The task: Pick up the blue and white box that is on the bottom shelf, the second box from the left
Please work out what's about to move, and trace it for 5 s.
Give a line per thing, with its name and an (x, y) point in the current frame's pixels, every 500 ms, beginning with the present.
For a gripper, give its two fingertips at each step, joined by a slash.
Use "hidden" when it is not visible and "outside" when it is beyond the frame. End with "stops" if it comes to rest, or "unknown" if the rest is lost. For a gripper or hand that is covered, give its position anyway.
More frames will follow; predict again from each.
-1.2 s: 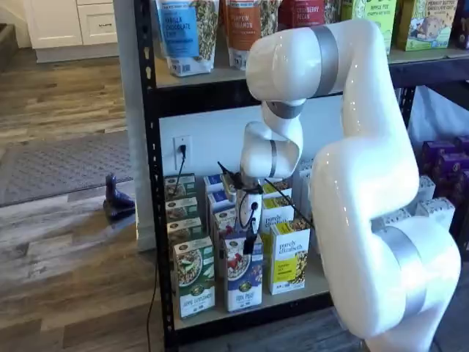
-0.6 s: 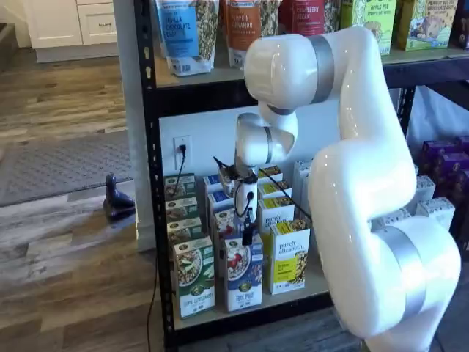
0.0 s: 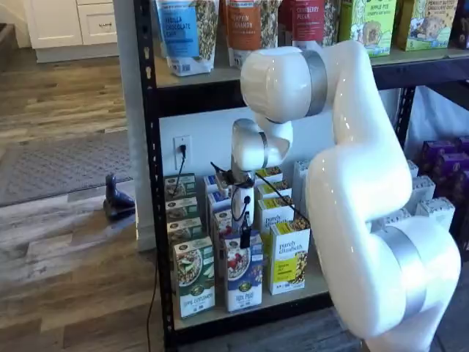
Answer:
blue and white Flax Plus box: (243, 273) (243, 273) (243, 273) (243, 273) (244, 273) (244, 274) (245, 275) (246, 277) (245, 282) stops
robot gripper: (245, 248)/(238, 230) (244, 255)/(238, 238) (245, 263)/(239, 245) (245, 268)/(239, 251) (245, 269)/(241, 257) (246, 270)/(242, 260) stops

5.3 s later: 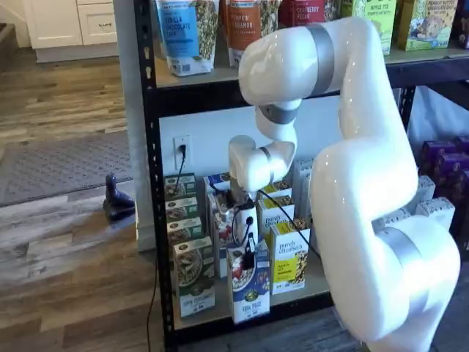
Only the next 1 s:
blue and white Flax Plus box: (248, 282) (254, 280) (257, 279)
robot gripper: (248, 269)/(245, 260) (254, 266)/(250, 258) (257, 265)/(254, 256)

